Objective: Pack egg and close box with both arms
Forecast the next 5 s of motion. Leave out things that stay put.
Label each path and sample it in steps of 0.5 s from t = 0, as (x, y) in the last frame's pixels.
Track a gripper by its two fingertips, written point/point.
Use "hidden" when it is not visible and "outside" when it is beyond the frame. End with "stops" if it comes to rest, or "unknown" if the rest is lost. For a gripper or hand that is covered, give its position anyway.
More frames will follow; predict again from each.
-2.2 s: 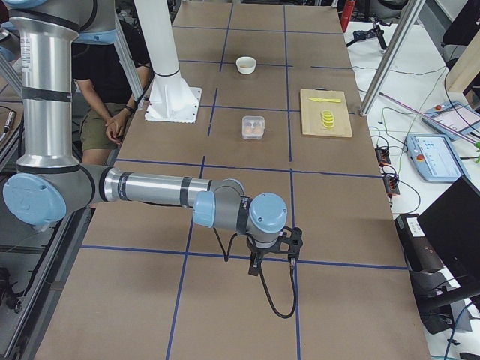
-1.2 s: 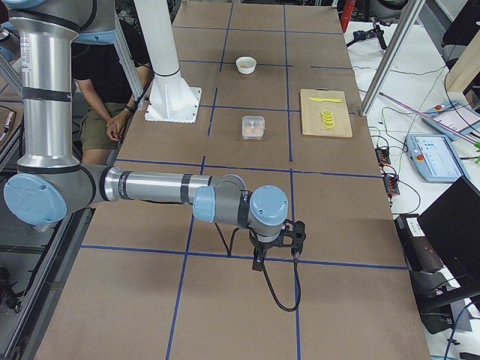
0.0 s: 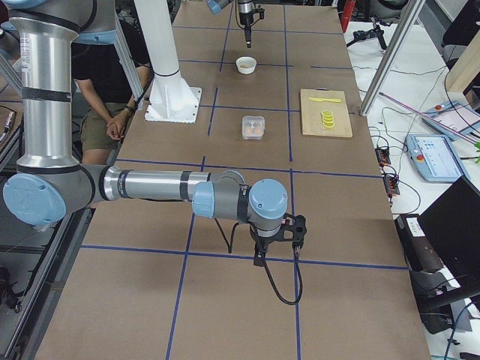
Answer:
robot's left gripper: (249, 45)/(248, 50) (247, 56)/(247, 61) (245, 61)/(244, 67) (243, 64)/(242, 69) (243, 66)/(243, 72) (243, 67)/(243, 73) (243, 67)/(242, 72) (242, 66)/(241, 72) (242, 67)/(241, 72) (242, 66)/(242, 70) (248, 58)/(249, 62)

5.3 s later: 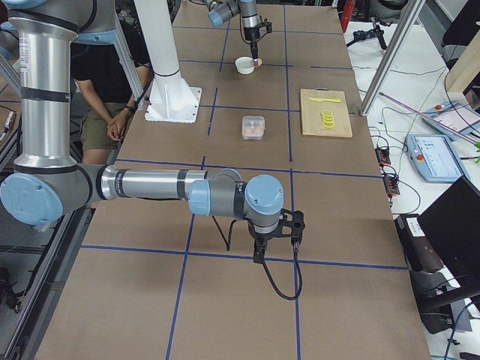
brown egg: (258, 62) (256, 83) (254, 104) (255, 118) (257, 124) (257, 124) (257, 124) hidden hidden hidden (256, 124)
robot's left gripper: (255, 66)/(256, 68) (256, 93)/(254, 94) (250, 115)/(249, 116) (253, 119)/(251, 120) (256, 112)/(254, 114) (262, 87)/(261, 91) (278, 49)/(277, 55) (290, 17)/(288, 25) (295, 5)/(290, 14) (296, 2)/(291, 11) outside/(288, 9)
robot's right gripper: (264, 229)/(260, 256) (266, 227)/(261, 254) (266, 224)/(262, 251) (265, 223)/(261, 250) (270, 218)/(266, 245) (282, 187)/(278, 211) (273, 160)/(271, 174) (260, 149)/(260, 149) (252, 124)/(252, 124) (249, 102)/(249, 103) (264, 86)/(262, 98)

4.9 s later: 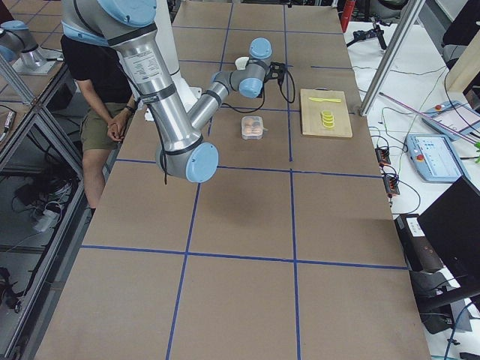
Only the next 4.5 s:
robot's left gripper: outside/(289, 10) outside/(288, 2) outside outside outside stops
robot's right gripper: (261, 86)/(259, 97) (280, 105)/(280, 121) (281, 160)/(284, 179) (273, 214)/(276, 241) (272, 226)/(274, 254) (267, 234)/(267, 263) (266, 239)/(265, 268) (272, 242)/(271, 271) (275, 236)/(273, 264) (276, 234)/(273, 262)

